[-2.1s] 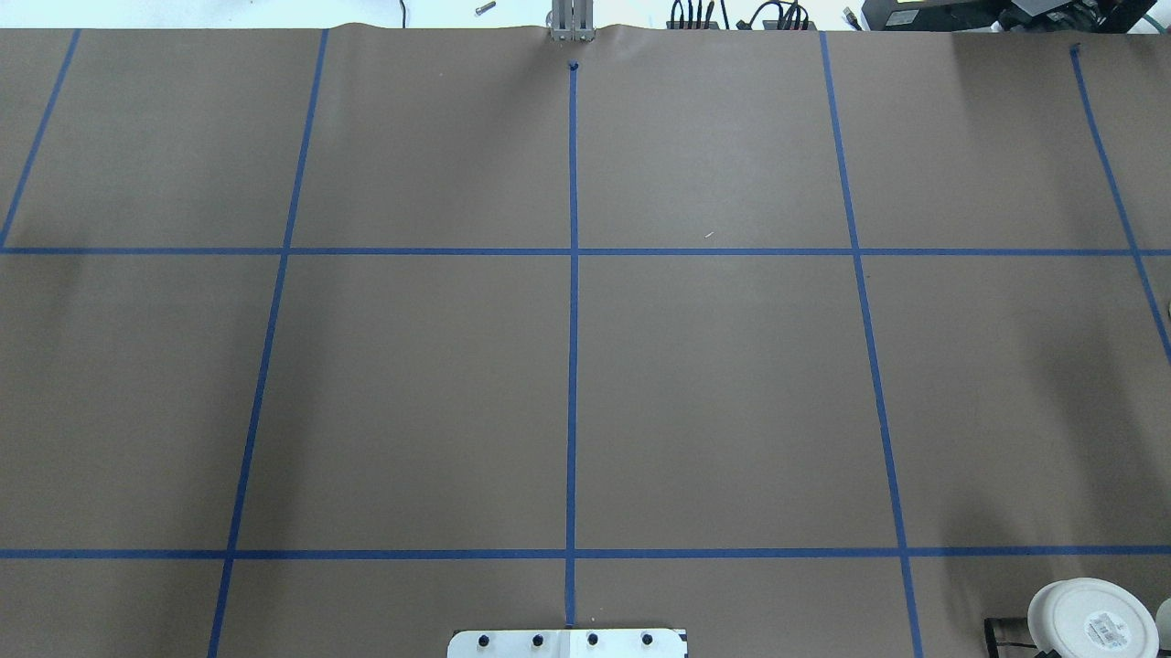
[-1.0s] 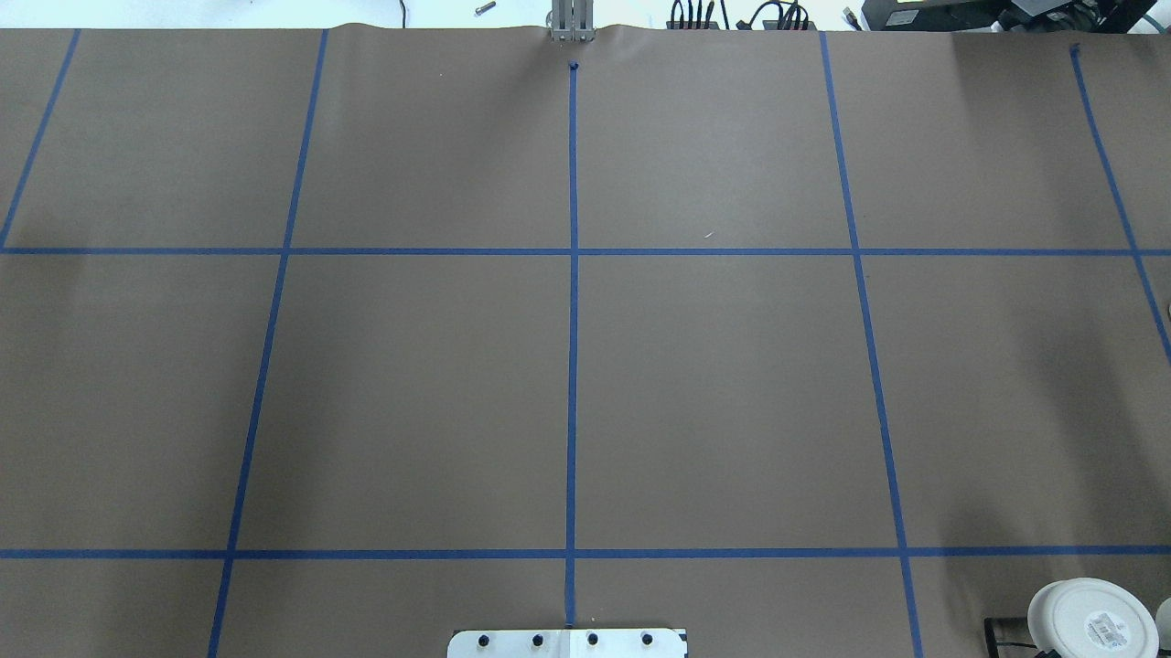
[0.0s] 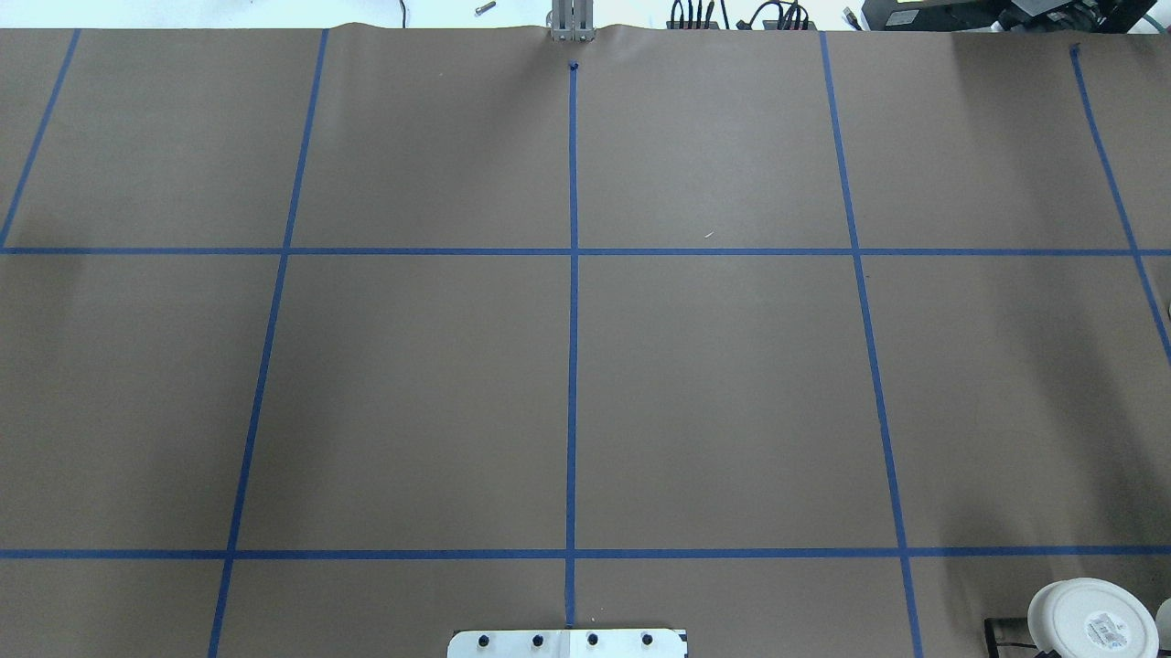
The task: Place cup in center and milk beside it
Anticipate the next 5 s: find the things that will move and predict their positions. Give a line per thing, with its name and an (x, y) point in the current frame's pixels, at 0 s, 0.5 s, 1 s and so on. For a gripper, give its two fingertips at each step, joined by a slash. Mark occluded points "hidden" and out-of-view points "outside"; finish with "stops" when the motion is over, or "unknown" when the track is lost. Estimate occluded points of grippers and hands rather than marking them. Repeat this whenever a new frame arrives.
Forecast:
white mug: hidden hidden hidden hidden hidden hidden hidden (724, 246) (628, 313) hidden hidden
right gripper: outside outside outside outside outside outside outside (731, 213)/(729, 227) (607, 287)/(606, 300) (543, 301)/(541, 315) (595, 238)/(592, 259)

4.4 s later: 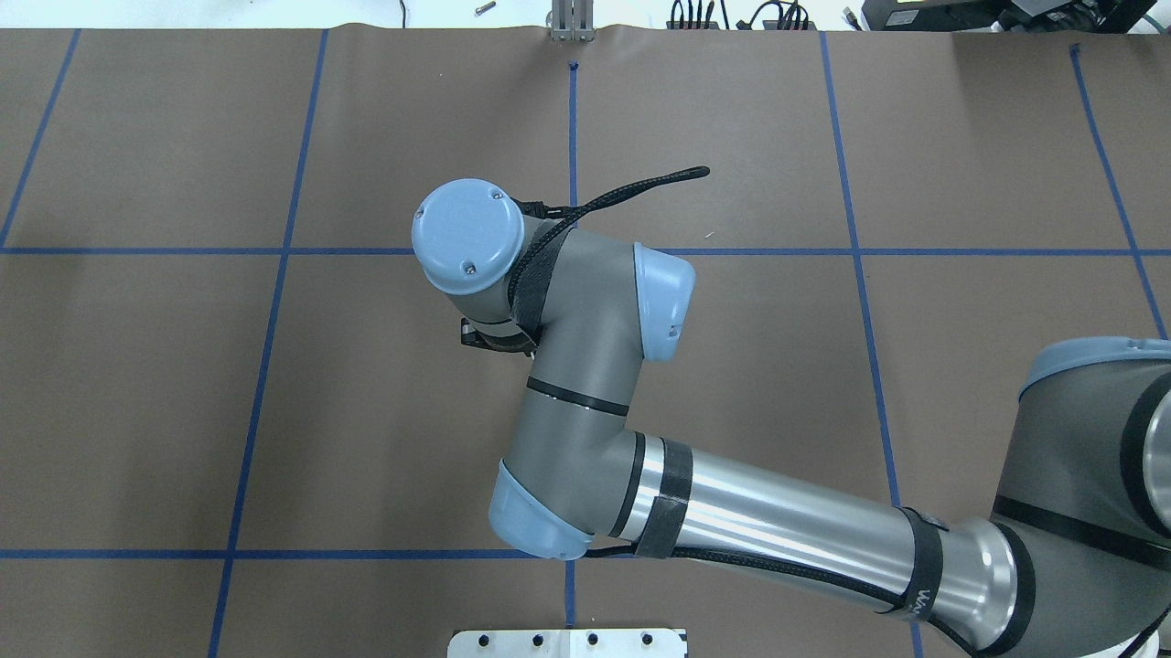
right gripper: (536, 311)/(534, 324) (587, 247)/(585, 267) (639, 183)/(635, 211) (782, 108)/(780, 139) outside outside outside outside outside outside outside

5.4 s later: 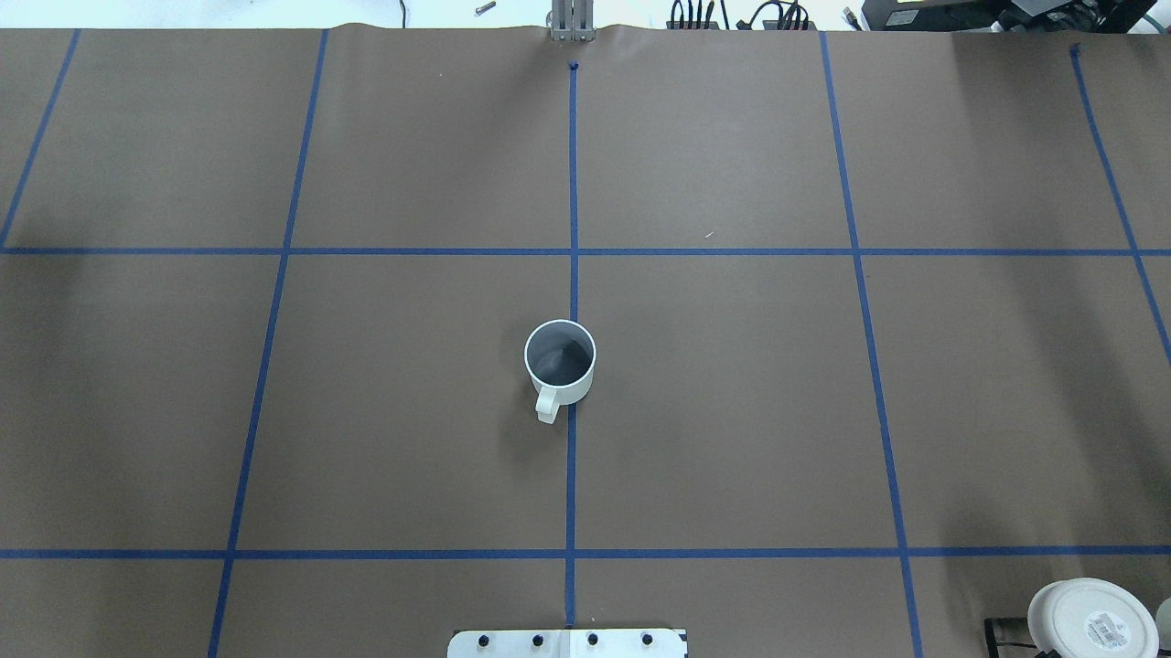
blue and white milk carton: hidden hidden hidden hidden hidden hidden hidden (33, 194) (176, 216) (377, 274) (458, 324)
left gripper: outside outside outside outside outside outside outside outside outside (358, 217)/(356, 231) (453, 273)/(451, 287)

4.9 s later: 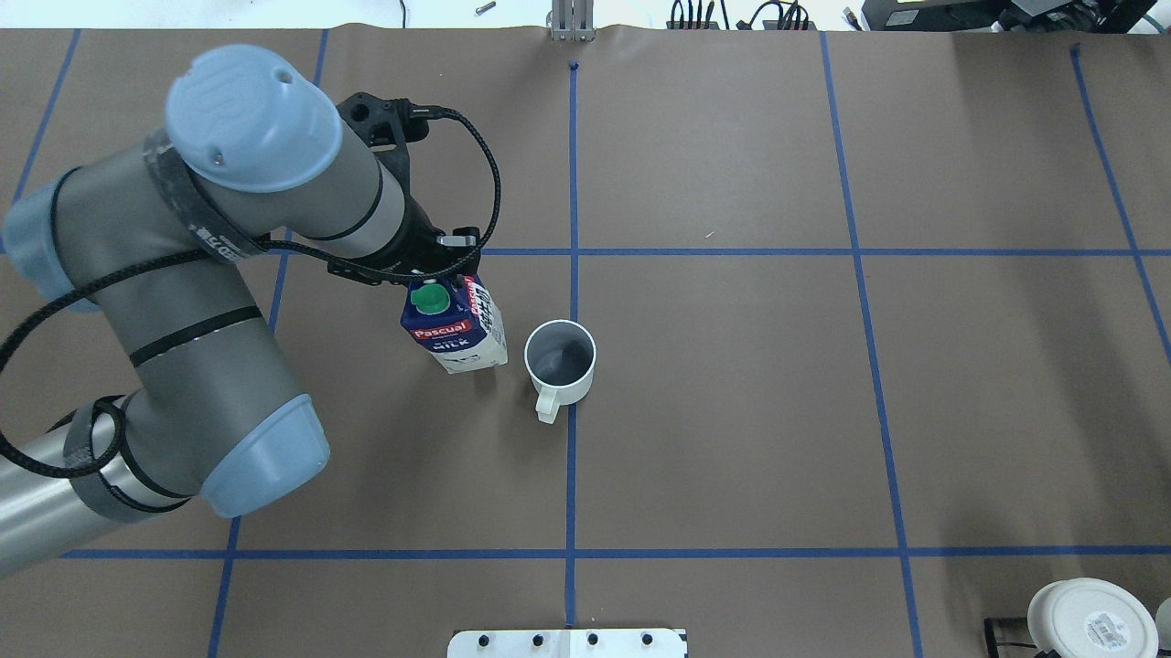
blue and white milk carton: (454, 320) (470, 333) (482, 343) stops
left gripper: (448, 269)/(446, 283) (464, 283)/(462, 298) (482, 288)/(477, 312) (486, 264)/(485, 293) (435, 214)/(434, 248) (206, 144)/(207, 180) outside outside outside outside outside

